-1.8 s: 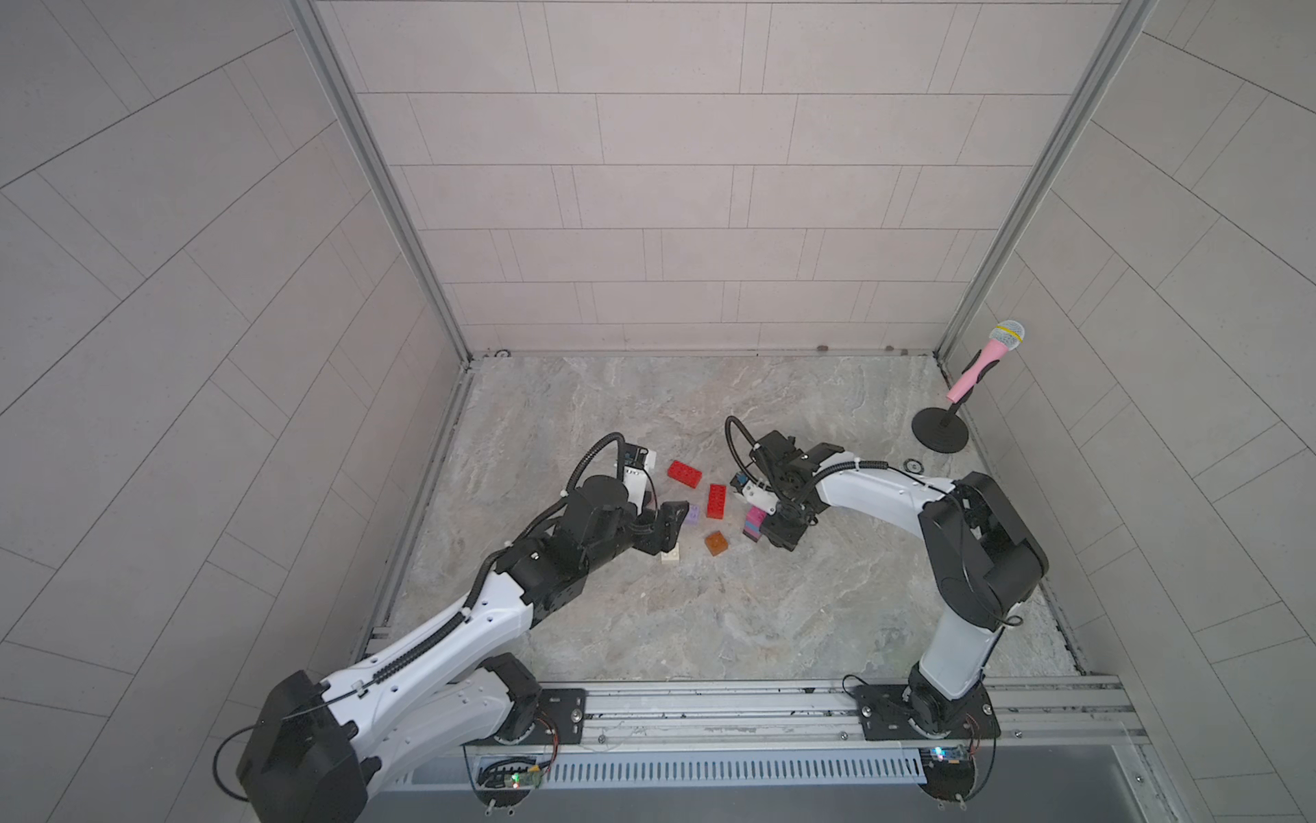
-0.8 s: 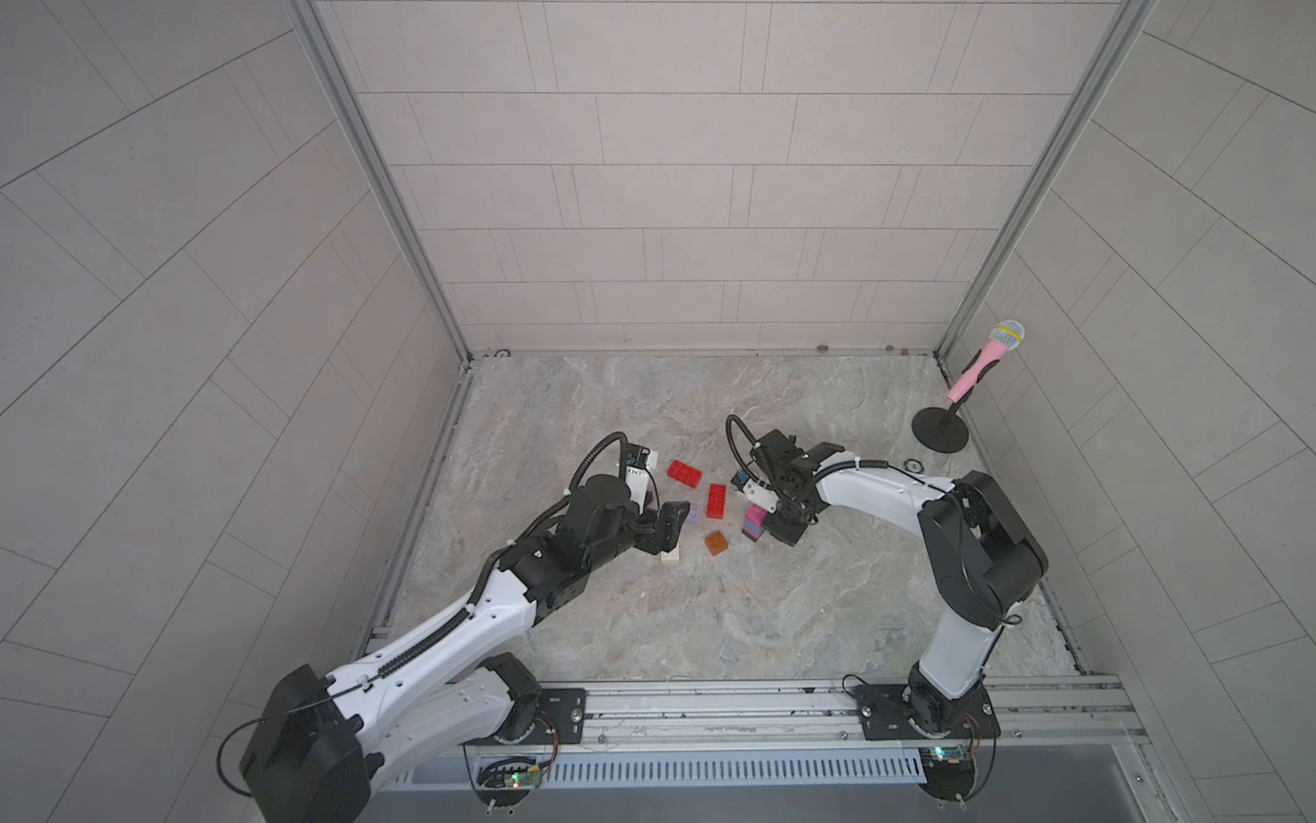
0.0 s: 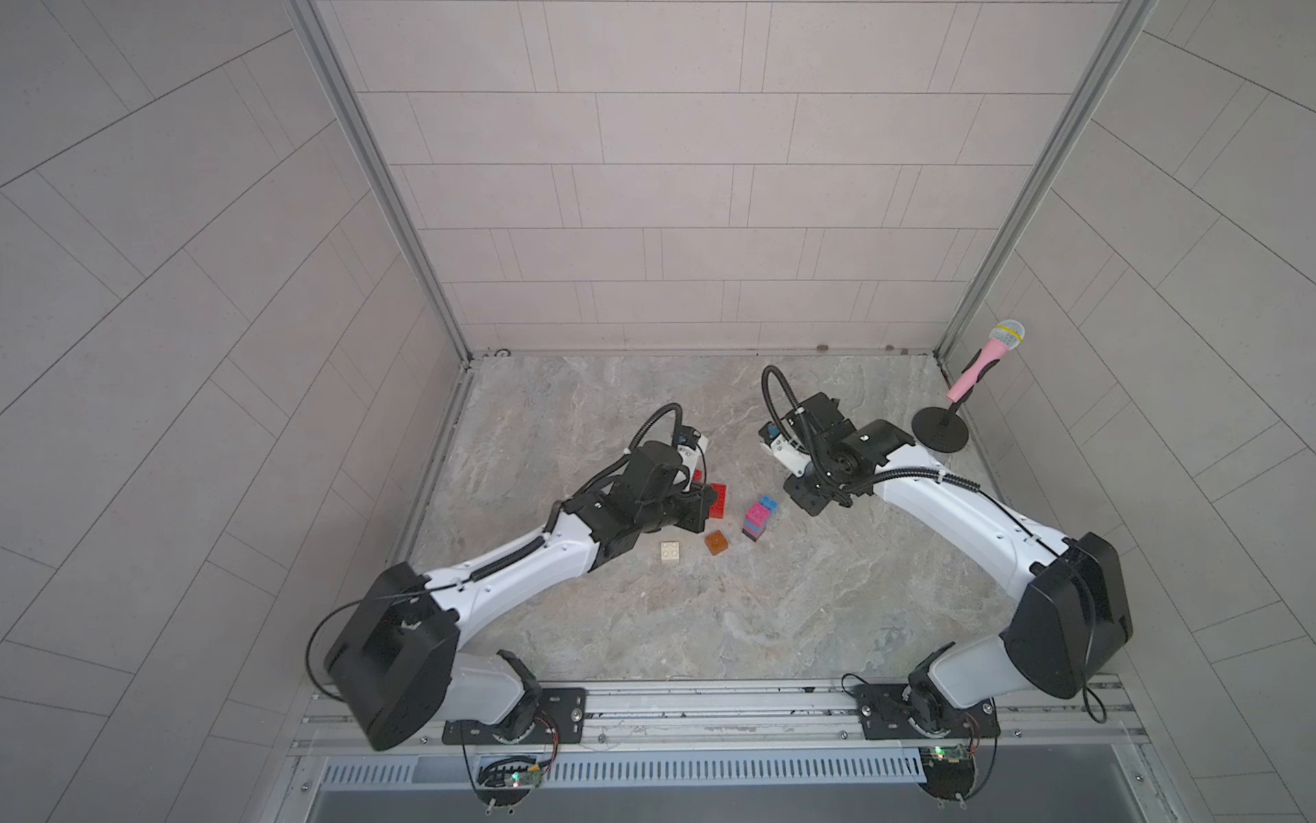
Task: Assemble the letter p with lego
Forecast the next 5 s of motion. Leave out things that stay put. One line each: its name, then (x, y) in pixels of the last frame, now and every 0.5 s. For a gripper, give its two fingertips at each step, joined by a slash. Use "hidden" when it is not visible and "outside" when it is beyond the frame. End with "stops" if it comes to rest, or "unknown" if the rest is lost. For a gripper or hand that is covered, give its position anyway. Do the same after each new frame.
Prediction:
left gripper: (703, 527)/(716, 496) (735, 532)/(744, 506) (752, 535)/(757, 511) stops
right gripper: (812, 512)/(792, 496) (815, 494)/(794, 479) (816, 486)/(796, 471) (815, 487)/(795, 472) (808, 494)/(788, 479) (795, 502)/(776, 487) (783, 506)/(764, 491) stops

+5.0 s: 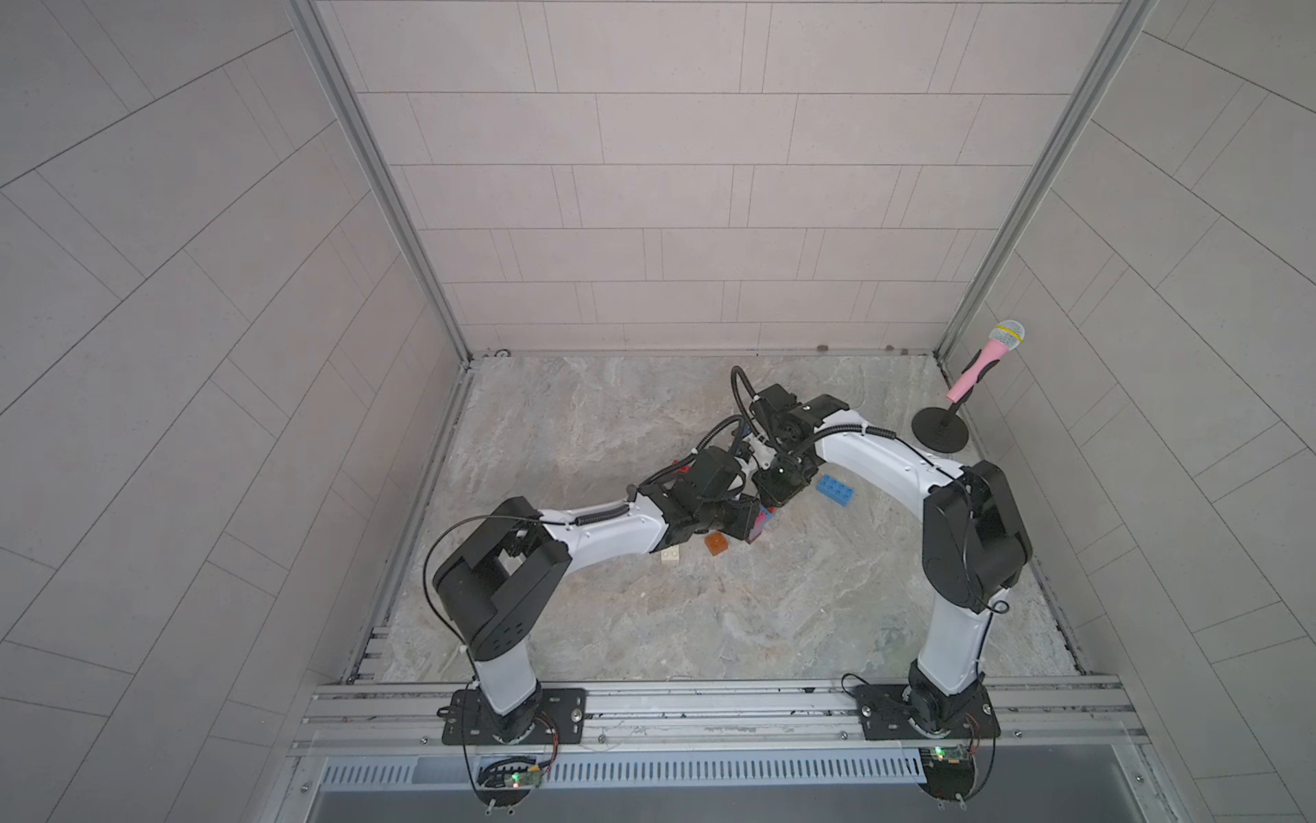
black, pink and blue lego assembly: (757, 521) (755, 522) (755, 523) (755, 523) (755, 518) (769, 508) (770, 507) (773, 504) (775, 500) (766, 498) (756, 495)
left gripper: (751, 537)/(748, 514) (751, 537)/(748, 516) (751, 537)/(748, 516) (751, 537)/(748, 516) (755, 539)/(759, 508) (740, 547)/(751, 516) (768, 533)/(759, 511) (782, 521)/(766, 503) (787, 510)/(771, 494) (775, 509)/(759, 493) (762, 507)/(747, 492)
right gripper: (775, 508)/(757, 494) (774, 510)/(755, 495) (773, 510)/(755, 496) (777, 512)/(756, 493) (796, 512)/(769, 490) (825, 502)/(800, 477) (857, 468)/(838, 442) (867, 455)/(851, 429) (864, 455)/(847, 430) (855, 467)/(837, 444) (846, 478)/(827, 459)

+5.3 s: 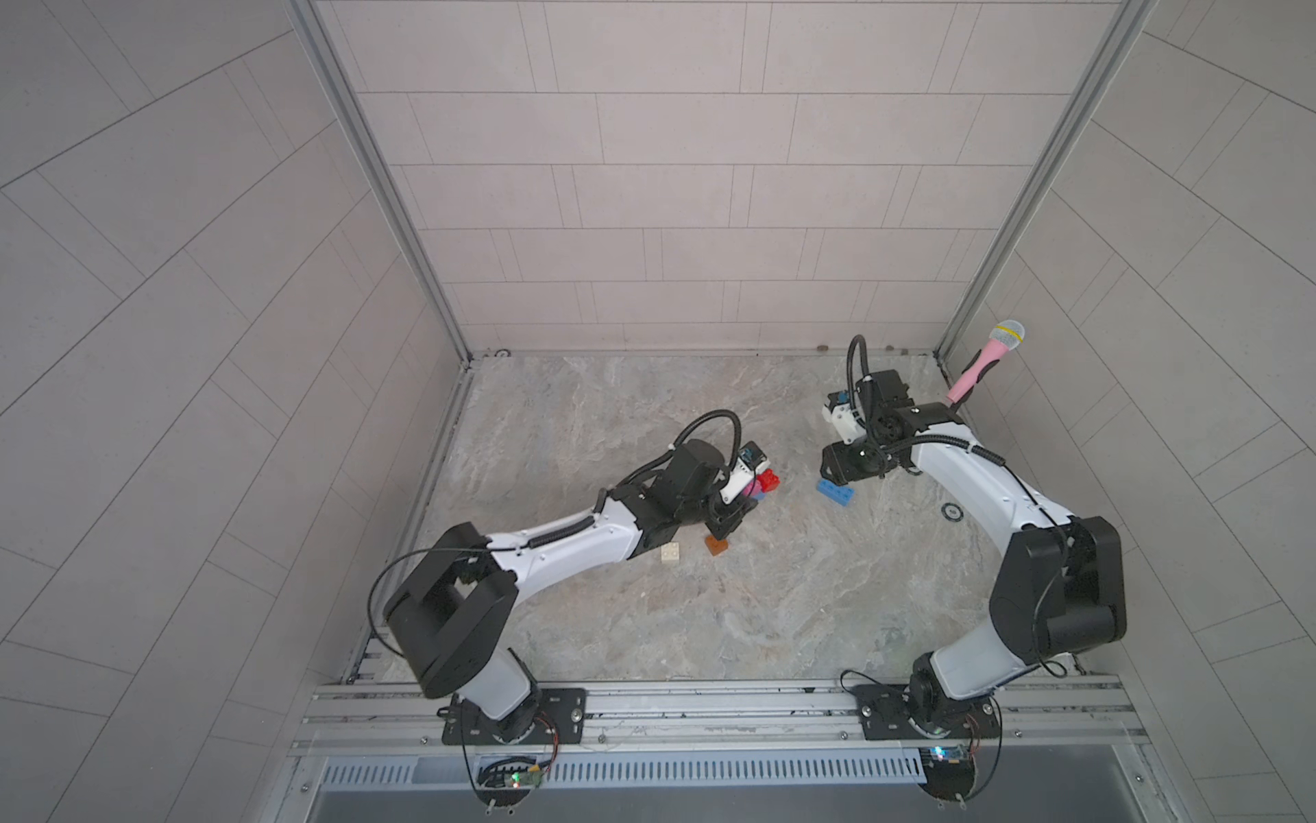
black, pink and blue lego assembly: (751, 494) (728, 484) (728, 484) (728, 484) (740, 494) (774, 542) (791, 569) (796, 570) stops
small red lego brick: (767, 481) (744, 467) (746, 469) (746, 469) (762, 481) (799, 537) (817, 567) (822, 568) stops
long blue lego brick: (835, 490) (835, 490) (835, 490) (836, 491) (837, 494) (864, 469) (848, 500) (822, 551) (813, 554) stops
left gripper: (755, 506)/(740, 492) (738, 494)/(722, 481) (738, 494)/(722, 481) (738, 494)/(722, 481) (752, 506)/(737, 492) (785, 558)/(775, 539) (800, 584)/(792, 564) stops
right gripper: (841, 486)/(820, 467) (833, 504)/(816, 481) (831, 498)/(823, 476) (832, 497)/(827, 477) (840, 480)/(832, 461) (860, 477)/(855, 453) (855, 513)/(853, 489) (833, 560)/(829, 539) (824, 561)/(821, 540) stops

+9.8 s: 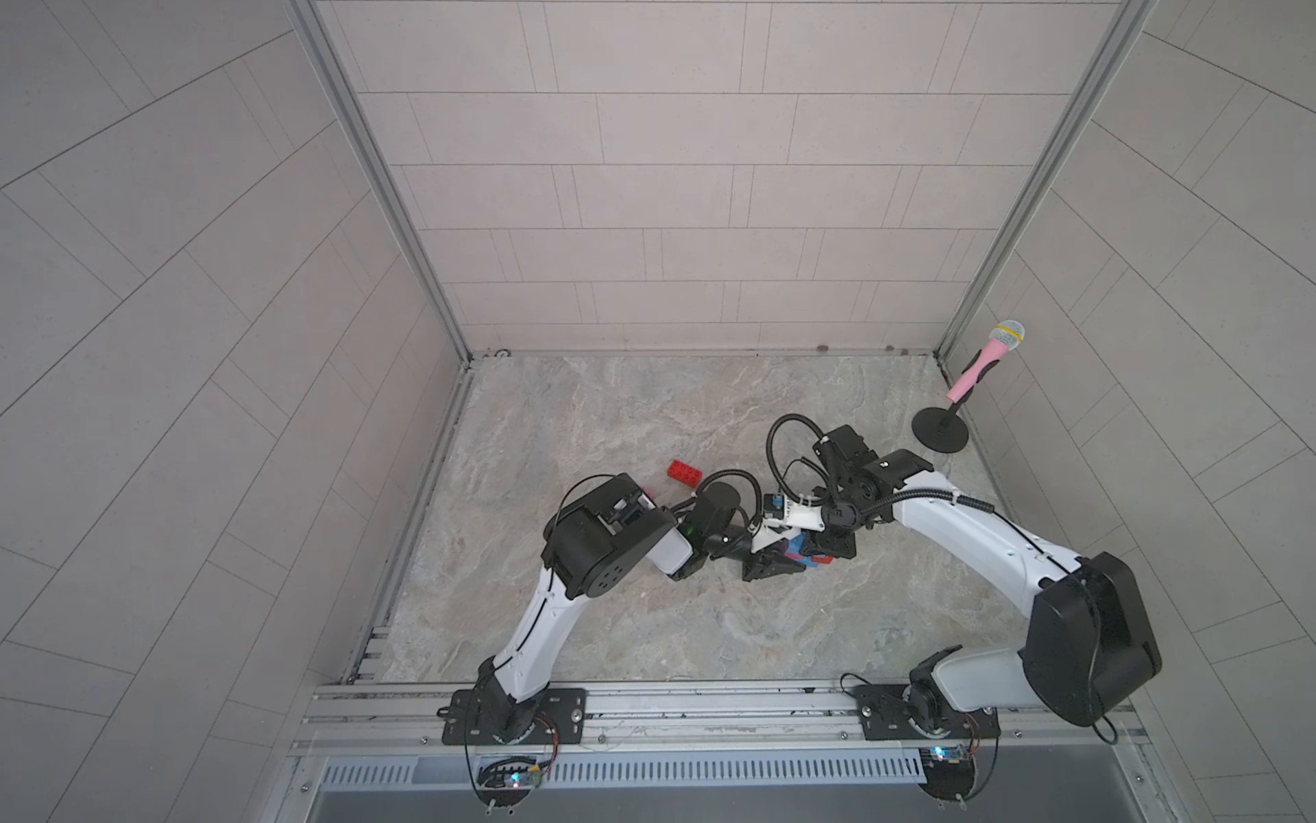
black, pink and blue lego assembly: (794, 556) (794, 553) (792, 553) (801, 558) (821, 537) (848, 487) (850, 470) (849, 481) (846, 485) (840, 485) (825, 482)
small red lego brick: (820, 556) (820, 553) (818, 553) (828, 557) (843, 533) (865, 476) (863, 455) (860, 466) (856, 471) hidden hidden
long blue lego brick: (798, 545) (798, 545) (796, 543) (812, 550) (831, 526) (850, 465) (850, 444) (848, 456) (844, 460) hidden hidden
left gripper: (804, 568)/(794, 549) (804, 568)/(794, 549) (802, 566)/(792, 547) (810, 569)/(800, 551) (826, 549)/(814, 530) (857, 497)/(843, 477) (864, 474)/(841, 465) (864, 483)/(837, 478) (860, 487)/(834, 483) (862, 473)/(843, 449) (846, 465)/(832, 440)
right gripper: (808, 553)/(806, 533) (804, 551)/(802, 531) (800, 553)/(800, 531) (824, 552)/(818, 531) (870, 506)/(862, 466) (900, 459)/(905, 415) (905, 444)/(916, 404) stops

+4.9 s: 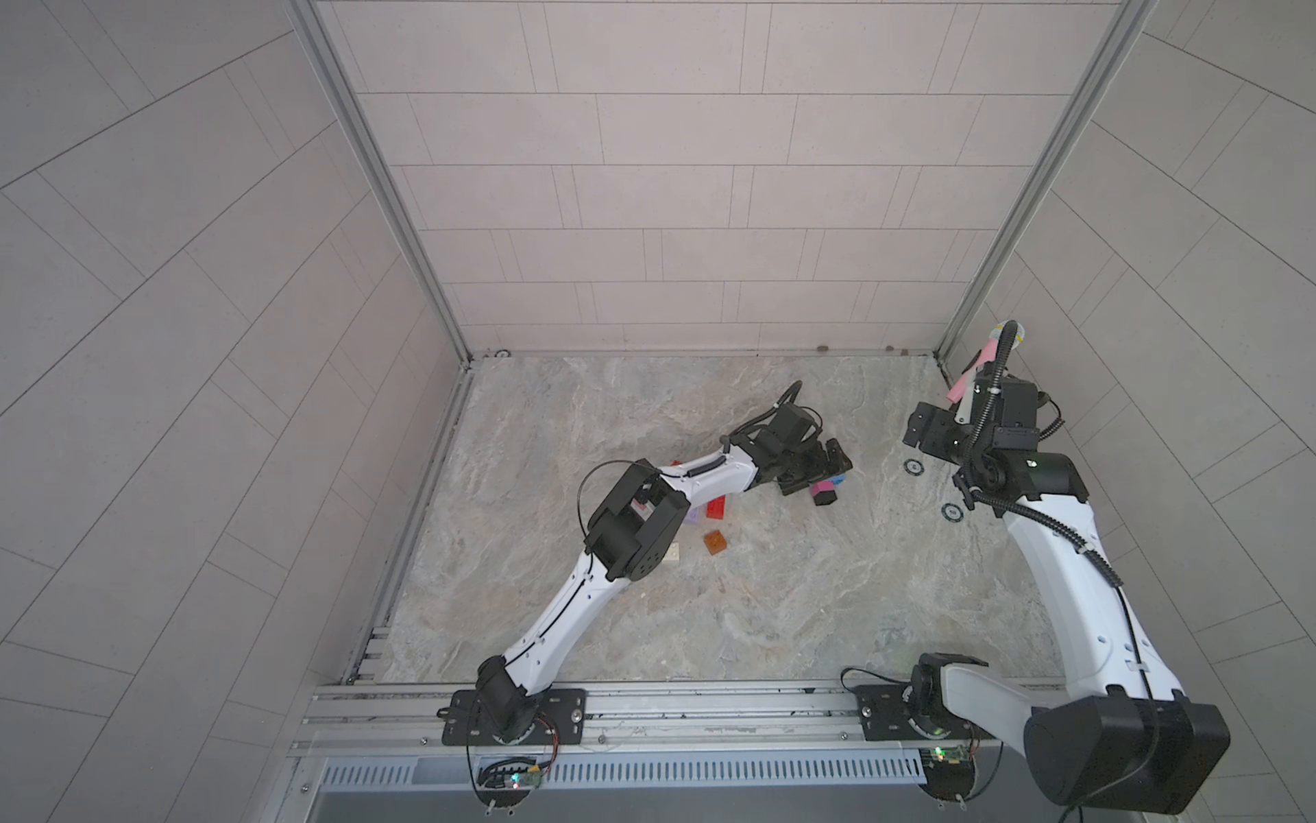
left gripper: (849, 465)/(833, 440) (834, 467)/(828, 440) (762, 459)/(764, 419) (672, 498)/(679, 455) (663, 507)/(647, 484) (666, 504)/(633, 490) (663, 504)/(626, 487) (659, 508)/(627, 491) (657, 508)/(629, 494) (663, 508)/(636, 495) (703, 531)/(679, 518)
right gripper: (905, 442)/(917, 403) (905, 442)/(917, 403) (878, 451)/(884, 410) (852, 497)/(851, 456) (828, 496)/(822, 456) (820, 489)/(813, 449) (822, 488)/(816, 446) (822, 488)/(814, 446) (822, 488)/(815, 446) (827, 488)/(821, 446) (841, 484)/(837, 442)

